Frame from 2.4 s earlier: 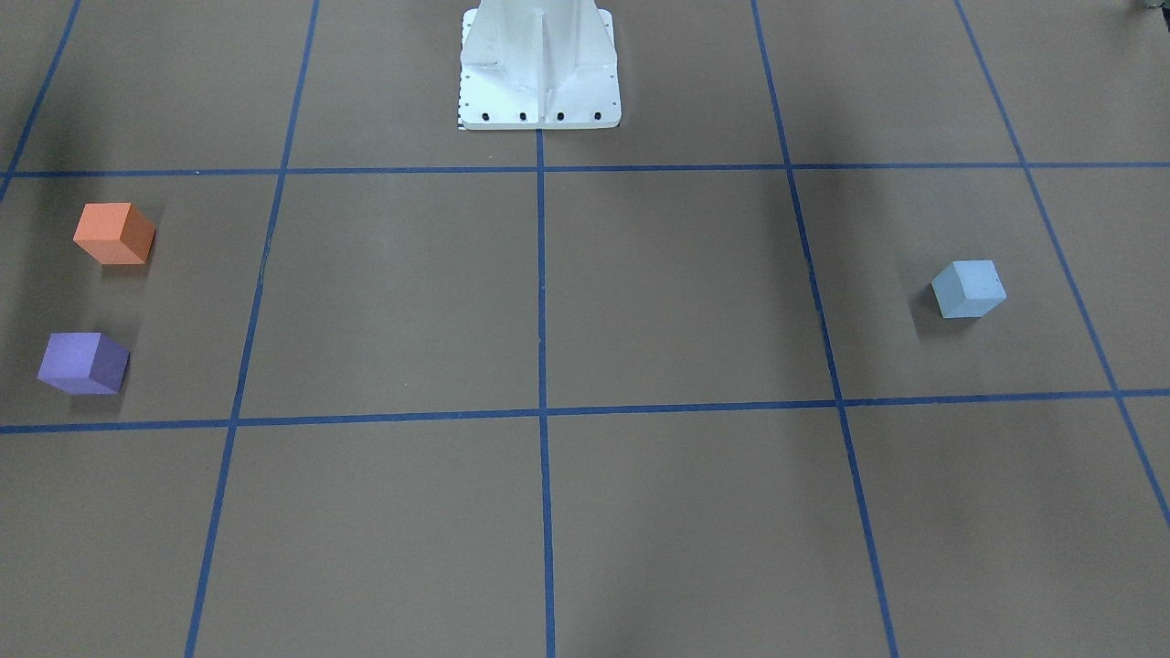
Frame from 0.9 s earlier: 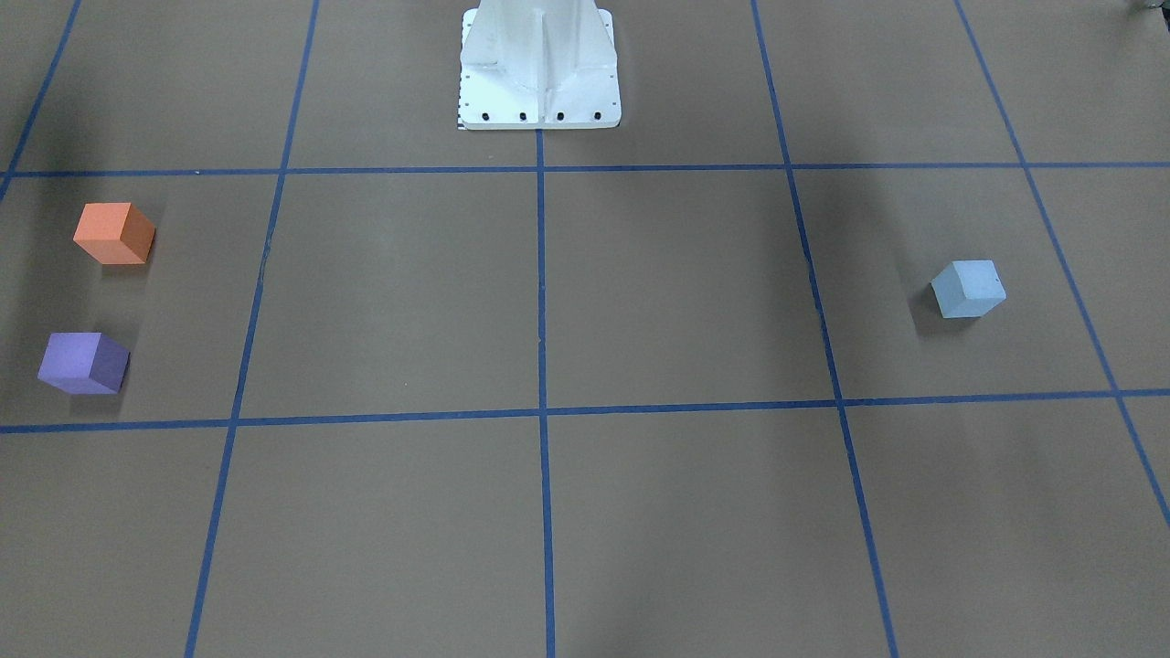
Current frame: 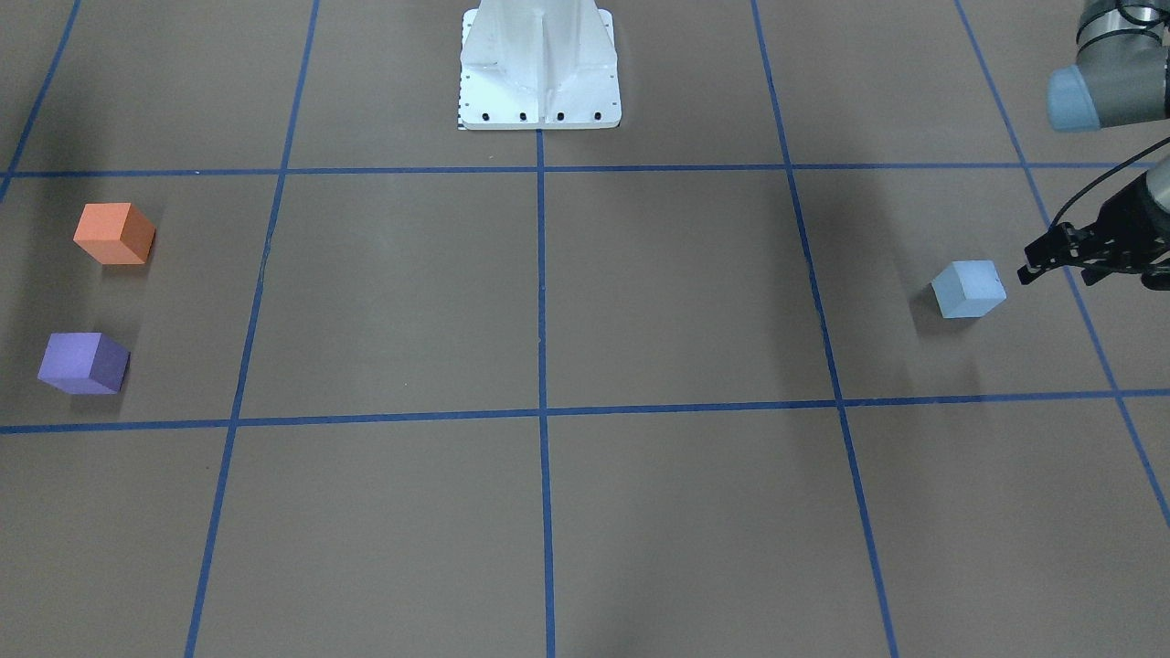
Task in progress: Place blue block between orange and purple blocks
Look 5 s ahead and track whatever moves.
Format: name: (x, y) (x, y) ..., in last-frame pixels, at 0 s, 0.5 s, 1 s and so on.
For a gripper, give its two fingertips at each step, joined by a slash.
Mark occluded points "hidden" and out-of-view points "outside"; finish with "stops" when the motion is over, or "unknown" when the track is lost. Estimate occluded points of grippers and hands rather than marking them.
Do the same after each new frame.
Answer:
light blue block: (969, 289) (969, 289) (949, 291) (898, 297) (847, 304) (774, 303) (672, 292) (569, 281) (541, 278) stops
robot's left gripper: (1086, 282)/(1025, 280) (1022, 286)/(962, 285) (1003, 285)/(944, 283) (977, 288)/(940, 286) (922, 305)/(885, 299) (754, 276)/(716, 273) (601, 260)/(565, 261) (562, 270)/(526, 271) (577, 274)/(513, 275) (708, 262)/(638, 255) (959, 263)/(882, 244)
robot's right gripper: outside outside outside outside outside outside outside outside outside outside (51, 212)/outside

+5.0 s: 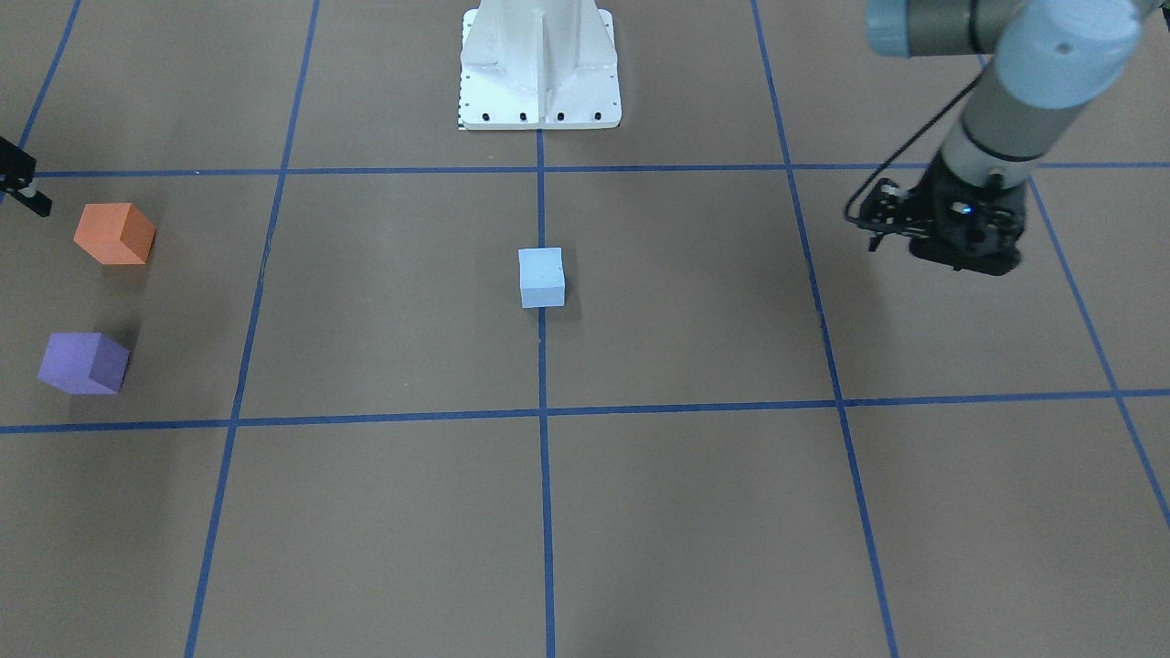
light blue block: (541, 278) (541, 278) (541, 278) (541, 278) (541, 278) (544, 279) (491, 276) (341, 286) (146, 304) (102, 297) (75, 291)
robot's left gripper: (951, 264)/(874, 245) outside/(1109, 208) outside outside outside outside outside stops
robot's right gripper: (46, 212)/outside (261, 212)/(188, 228) (456, 231)/(382, 240) (560, 268)/(492, 274) (575, 276)/(512, 283) (570, 288)/(524, 293) (542, 285)/(502, 289) (385, 289)/(339, 295) (148, 305)/(95, 312) (68, 293)/(22, 296) (107, 297)/(66, 299)

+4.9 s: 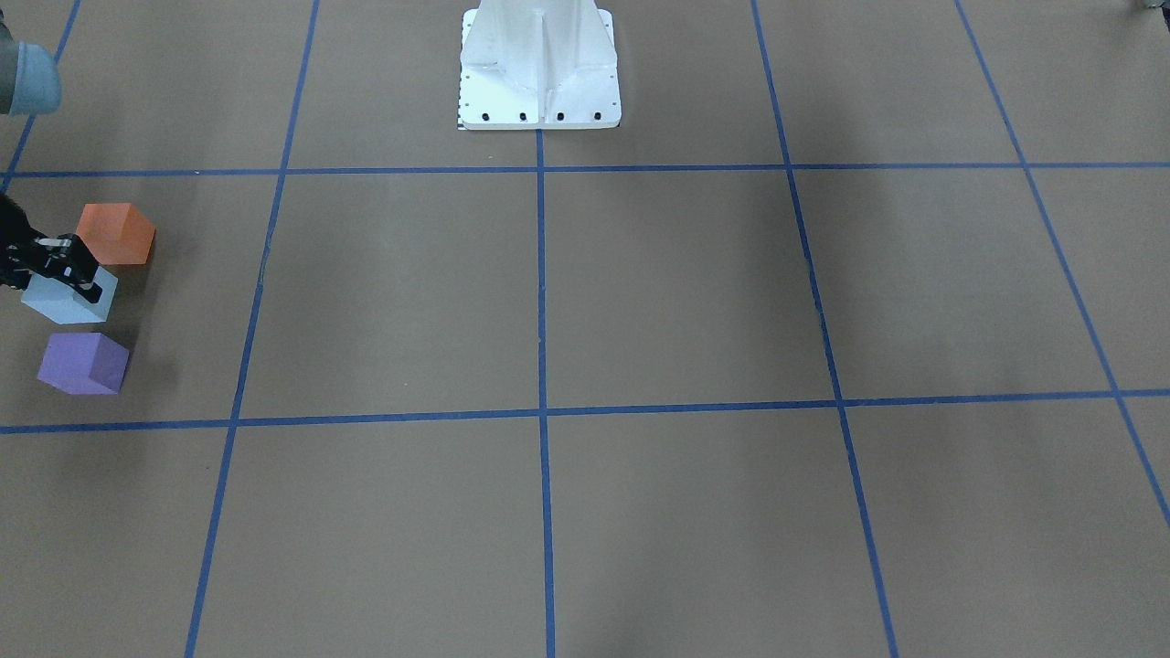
light blue block: (71, 292) (85, 288) (97, 284) stops
robot's right gripper: (95, 300)/(53, 301) (116, 291)/(76, 293) (119, 293)/(79, 294) (125, 283)/(59, 288) (1, 264)/outside outside outside stops

